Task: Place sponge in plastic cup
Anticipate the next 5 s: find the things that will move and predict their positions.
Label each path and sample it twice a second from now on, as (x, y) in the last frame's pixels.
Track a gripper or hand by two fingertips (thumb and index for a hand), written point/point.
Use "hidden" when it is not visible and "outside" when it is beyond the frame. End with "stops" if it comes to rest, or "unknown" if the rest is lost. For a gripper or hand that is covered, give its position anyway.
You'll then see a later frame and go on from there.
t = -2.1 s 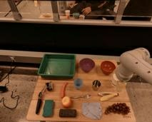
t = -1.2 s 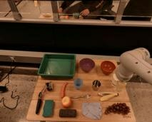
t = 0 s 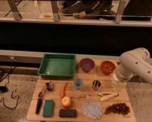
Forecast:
hand on the left: (61, 9)/(59, 10) outside (71, 8)/(69, 11) (72, 8)/(69, 10) (68, 12)/(65, 14) (66, 12)/(63, 14) (64, 12)/(61, 13) (64, 12)/(60, 13) (63, 11)/(60, 12) (66, 12)/(63, 13) (69, 16)/(67, 18)
hand on the right: (80, 14)/(79, 17) (79, 14)/(79, 17) (78, 14)/(77, 17) (76, 13)/(74, 16) (76, 13)/(75, 16) (75, 13)/(74, 16) (75, 13)/(73, 16) (71, 13)/(69, 16) (65, 14)/(64, 18) (71, 15)/(70, 18) (77, 17)/(74, 19)
robot's right gripper: (118, 89)/(113, 72) (118, 89)/(113, 72) (118, 89)/(113, 72) (117, 91)/(112, 74) (104, 96)/(98, 78) (92, 106)/(84, 86) (78, 114)/(69, 95) (64, 118)/(58, 99) (64, 118)/(58, 99) (63, 118)/(57, 99) (53, 117)/(47, 99)

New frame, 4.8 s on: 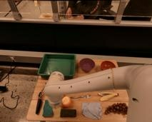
hand on the left: (70, 15)/(67, 17) (68, 17)/(65, 18) outside outside outside outside outside (70, 12)/(68, 14) (68, 12)/(66, 14) (70, 12)/(67, 14) (74, 14)/(71, 16)
hand on the right: (79, 17)/(76, 19) (74, 17)/(71, 19) (73, 17)/(70, 19) (71, 17)/(69, 19) (71, 17)/(68, 19) (73, 17)/(71, 18) (81, 14)/(79, 17) (85, 12)/(85, 15) (86, 11)/(86, 14) (84, 10)/(84, 13) (80, 9)/(79, 12)
robot's right gripper: (57, 117)/(51, 99) (51, 118)/(45, 100) (50, 119)/(45, 101) (50, 120)/(45, 101) (46, 119)/(42, 101) (43, 118)/(39, 101) stops

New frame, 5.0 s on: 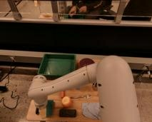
hand on the left: (74, 14)/(71, 16) (50, 13)/(46, 14) (50, 12)/(45, 13) (55, 13)/(51, 14) outside outside (60, 11)/(58, 13) outside outside (53, 12)/(51, 13) (54, 11)/(51, 12)
hand on the right: (80, 9)/(79, 12) (78, 10)/(77, 13) (77, 10)/(76, 13) (77, 11)/(77, 13) (77, 11)/(77, 14) (77, 12)/(77, 14) (77, 12)/(77, 14) (77, 12)/(77, 14) (77, 11)/(76, 14) (77, 11)/(77, 13) (74, 10)/(73, 13)
robot's right gripper: (43, 118)/(39, 101) (43, 118)/(39, 101) (43, 118)/(39, 101) (43, 118)/(39, 101) (43, 118)/(39, 100) (45, 116)/(42, 98) (46, 116)/(43, 99) (47, 117)/(44, 99) (47, 117)/(44, 99) stops

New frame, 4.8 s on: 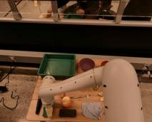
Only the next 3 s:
green sponge: (48, 108) (48, 109) (48, 109) (47, 108) (47, 105) (49, 96) (57, 88)
hand on the left: (51, 12)/(48, 13) (59, 10)/(55, 11) (65, 9)/(62, 9) outside outside (60, 13)/(58, 15) (60, 14)/(58, 15)
hand on the right: (77, 11)/(76, 13) (70, 9)/(69, 12) (64, 10)/(62, 13) (61, 15)/(59, 18) (61, 16)/(59, 18) (63, 13)/(61, 16) (71, 17)/(69, 19)
robot's right gripper: (48, 117)/(44, 100) (48, 117)/(44, 100) (47, 113)/(45, 105) (45, 110)/(44, 105) (44, 107)/(43, 103) (47, 98)/(46, 94) (56, 90)/(55, 86)

